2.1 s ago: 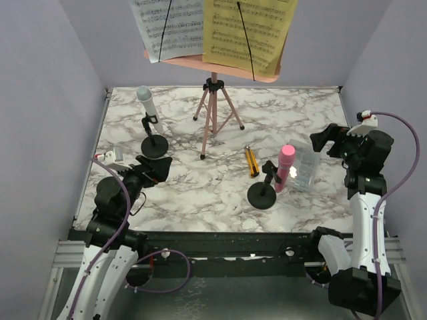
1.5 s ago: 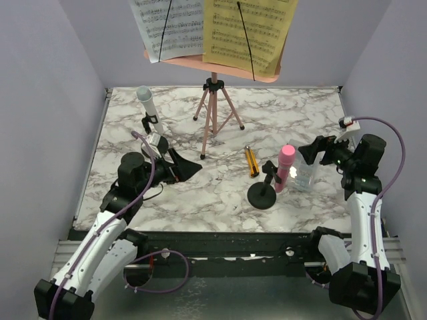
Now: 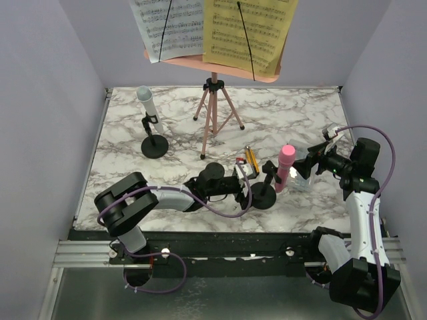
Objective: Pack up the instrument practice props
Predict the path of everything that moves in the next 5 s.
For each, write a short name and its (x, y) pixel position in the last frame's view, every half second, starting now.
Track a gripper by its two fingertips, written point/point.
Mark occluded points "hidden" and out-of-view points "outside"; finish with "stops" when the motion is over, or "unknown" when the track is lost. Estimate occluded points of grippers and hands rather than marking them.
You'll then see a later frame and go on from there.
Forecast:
pink toy microphone: (284, 168) (284, 168) (284, 168) (284, 168) (279, 165) (268, 160) (266, 160) (266, 162) (266, 163) (267, 164) (271, 160)
black round-base microphone stand: (264, 187) (264, 187) (264, 187) (264, 188) (261, 188) (250, 185) (246, 185) (247, 187) stops
robot's left gripper: (257, 178)/(264, 199) (265, 179)/(270, 195) (267, 179)/(271, 191) (271, 180)/(273, 184) (266, 182)/(269, 187) (252, 175)/(256, 178) (248, 175)/(253, 179) (249, 176)/(254, 179) stops
robot's right gripper: (291, 162)/(308, 149) (291, 163)/(307, 150) (291, 164)/(307, 151) (291, 164)/(307, 151) (291, 164)/(307, 151) (286, 170)/(298, 155) (285, 178)/(289, 155) (268, 185)/(262, 158) (261, 180)/(255, 159) (258, 173)/(256, 164) (265, 168)/(264, 158)

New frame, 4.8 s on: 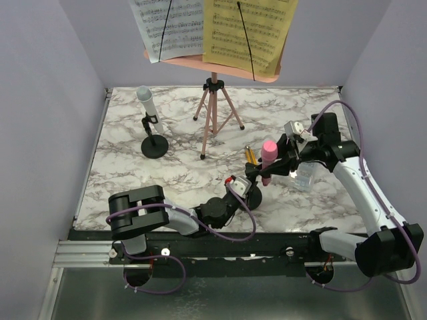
pink toy microphone: (268, 162) (278, 156) (284, 154) (285, 155) (288, 153) (292, 151) (296, 148) (299, 143) (294, 128) (284, 113) (275, 108)
robot's left gripper: (251, 177)/(256, 180) (252, 175)/(257, 178) (246, 178)/(251, 180) (247, 178)/(252, 181) (239, 177)/(259, 190) (236, 179)/(255, 195) (214, 162)/(234, 182) (209, 170)/(225, 191) (208, 180)/(221, 203) (199, 182)/(213, 205) (196, 185)/(208, 207)
robot's right gripper: (260, 170)/(258, 161) (269, 164)/(268, 155) (275, 162)/(274, 152) (276, 162)/(275, 152) (277, 163)/(277, 153) (280, 160)/(280, 151) (285, 153)/(286, 146) (289, 145)/(292, 139) (286, 126)/(289, 124) (275, 113)/(280, 113) (268, 104)/(274, 105)

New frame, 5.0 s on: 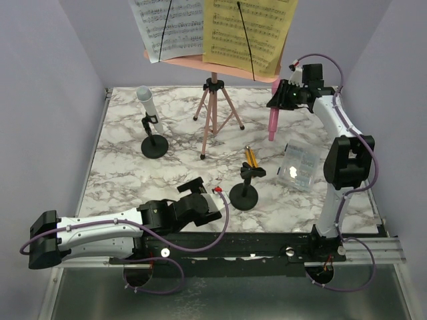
pink toy microphone: (275, 108) (271, 119) (272, 122) (273, 125) stops
robot's right gripper: (267, 106)/(273, 107) (264, 116)/(269, 118) (266, 119)/(272, 120) (267, 122)/(276, 124) (267, 123)/(277, 124) (267, 119)/(280, 121) (268, 125)/(281, 123) (266, 151)/(274, 138) (265, 179)/(261, 158) (261, 184)/(256, 163) (254, 189)/(247, 168)

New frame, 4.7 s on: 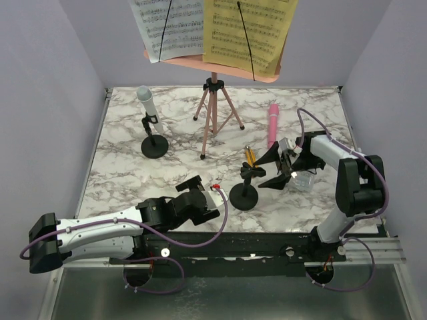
black round-base microphone stand: (246, 189) (246, 189) (246, 189) (246, 189) (248, 190) (253, 189) (271, 169) (284, 148) (291, 130) (295, 118) (296, 116)
robot's right gripper: (258, 186)/(253, 165) (251, 192)/(243, 173) (246, 193)/(238, 177) (244, 191)/(238, 178) (243, 189)/(239, 182) (247, 187)/(244, 182) (268, 159)/(267, 154) (280, 134)/(281, 130) (287, 111)/(290, 107) (291, 104)/(295, 102) (292, 103)/(296, 101)

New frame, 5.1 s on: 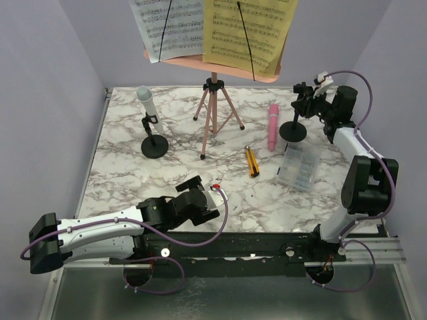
black round-base microphone stand: (296, 116) (296, 109) stops
robot's left gripper: (194, 186)/(205, 208) (194, 186)/(205, 208) (194, 186)/(205, 209) (193, 186)/(205, 208) (193, 186)/(205, 208) (193, 185)/(205, 208) (193, 185)/(205, 207) (195, 179)/(210, 200) (187, 163)/(209, 178) (164, 131)/(188, 134) (142, 119)/(165, 115)
robot's right gripper: (293, 102)/(296, 101) (293, 95)/(297, 93) (292, 91)/(296, 89) (291, 92)/(295, 91) (287, 96)/(299, 90) (286, 104)/(304, 96) (295, 113)/(314, 105) (295, 124)/(315, 111) (286, 152)/(300, 137) (284, 157)/(297, 141) (284, 159)/(296, 143)

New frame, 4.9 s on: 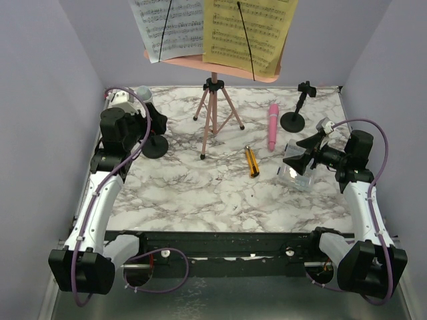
white toy microphone: (150, 109) (150, 109) (149, 109) (148, 109) (147, 109) (159, 121) (177, 134) (209, 150) (241, 163) (251, 164) (253, 164)
black round-base microphone stand: (153, 139) (153, 139) (153, 139) (153, 139) (152, 140) (168, 152) (188, 166) (213, 182) (231, 188) (238, 184) (239, 183)
robot's left gripper: (143, 121)/(166, 117) (143, 114)/(165, 112) (144, 105)/(161, 105) (145, 103)/(159, 104) (148, 104)/(154, 105) (152, 114)/(159, 115) (171, 126)/(177, 128) (213, 147)/(217, 151) (240, 156)/(246, 162) (253, 157)/(259, 162) (254, 155)/(259, 161)

